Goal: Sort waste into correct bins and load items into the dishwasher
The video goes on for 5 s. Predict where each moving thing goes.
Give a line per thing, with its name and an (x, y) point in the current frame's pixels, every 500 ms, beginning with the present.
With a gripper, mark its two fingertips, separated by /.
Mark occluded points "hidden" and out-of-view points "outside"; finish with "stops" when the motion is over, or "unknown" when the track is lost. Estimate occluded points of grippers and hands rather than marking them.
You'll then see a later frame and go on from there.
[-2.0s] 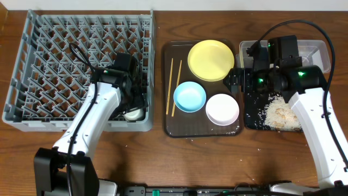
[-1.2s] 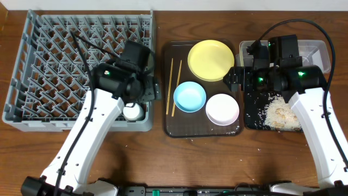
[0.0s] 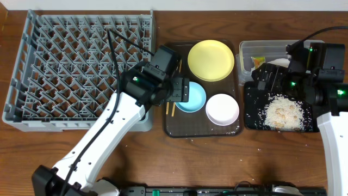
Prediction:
robot's left gripper: (163, 88)/(187, 90) (177, 94)/(200, 98) (179, 88)/(201, 94) (172, 74)/(193, 83) (169, 84)/(187, 91) (176, 91)/(183, 94) (178, 93)/(179, 94) (168, 76)/(169, 77) (161, 71)/(175, 76) (169, 85)/(181, 88) (173, 94)/(183, 96)

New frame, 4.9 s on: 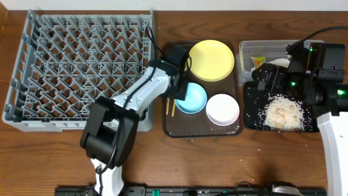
light blue bowl: (191, 98) (191, 98) (193, 98) (194, 99) (192, 94) (177, 75) (136, 57) (118, 59) (119, 66) (127, 73) (133, 79)
robot's left gripper: (172, 93)/(183, 95) (175, 95)/(183, 96) (179, 96)/(185, 97) (181, 95)/(185, 96) (181, 98)/(182, 98) (170, 73)/(171, 73) (118, 53)/(119, 53) (107, 60)/(107, 60) (107, 73)/(108, 73) (115, 75)/(120, 75) (127, 80)/(139, 80)

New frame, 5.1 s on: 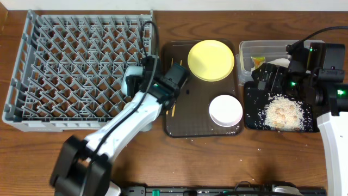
light blue bowl: (134, 81) (136, 87) (136, 87) (136, 87) (136, 87) (136, 87) (136, 87) (136, 87) hidden (136, 87) (136, 87)
pale pink bowl: (226, 111) (226, 111) (226, 111) (226, 111) (223, 112) (217, 111) (209, 103) hidden (138, 26) (119, 34) (117, 37)
robot's left gripper: (127, 79)/(143, 79) (155, 81)/(177, 84) (193, 101)/(213, 107) (199, 104)/(215, 109) (204, 106)/(212, 109) (204, 108)/(205, 108) (191, 94)/(192, 94) (176, 64)/(177, 64) (127, 27)/(127, 27) (110, 33)/(111, 33) (106, 39)/(107, 39)

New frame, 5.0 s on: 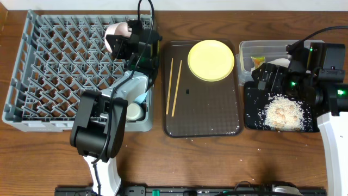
pale pink bowl: (117, 37) (124, 41) (129, 47) (134, 54) (137, 57) (137, 57) (137, 57) hidden (137, 57) stops
robot's left gripper: (106, 39)/(107, 39) (110, 40)/(111, 40) (124, 46)/(129, 48) (136, 49)/(144, 53) (139, 46)/(155, 50) (167, 66)/(189, 70) (164, 55)/(189, 58) (119, 52)/(147, 49) (114, 56)/(142, 52) (109, 55)/(137, 51) (109, 55)/(137, 51)
robot's right gripper: (253, 73)/(280, 79) (253, 73)/(280, 79) (253, 73)/(280, 79) (253, 73)/(280, 79) (253, 73)/(280, 79) (253, 73)/(280, 79) (253, 73)/(280, 79) (254, 64)/(280, 72) (223, 60)/(248, 62) (217, 67)/(231, 74) (216, 76)/(227, 84)

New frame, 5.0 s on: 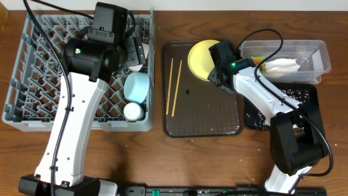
yellow plate: (211, 60) (211, 60) (211, 60) (211, 60) (211, 60) (211, 61) (211, 62) (212, 64) (211, 68) (210, 72) (210, 73)
robot's left gripper: (109, 55)/(137, 51) (130, 51)/(156, 48) (174, 65)/(194, 61) (182, 68)/(199, 63) (184, 73)/(199, 69) (190, 72)/(194, 71) (190, 71)/(192, 70) (190, 70)/(191, 70) (187, 74)/(188, 74) (187, 72)/(187, 72) (185, 72)/(190, 71)
robot's right gripper: (216, 75)/(227, 84) (250, 56)/(274, 72) (312, 74)/(337, 101) stops

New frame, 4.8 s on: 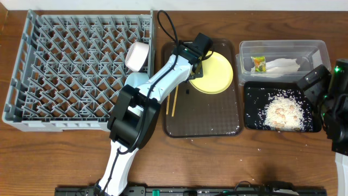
robot's left gripper: (187, 72)/(188, 72) (184, 74)/(191, 72) (185, 76)/(189, 75) (187, 75)/(188, 75) (188, 74)/(189, 74) (179, 43)/(180, 43) (176, 47)/(191, 51) (174, 70)/(191, 66) (174, 78)/(189, 72) (183, 86)/(195, 80) (193, 82)/(196, 80)

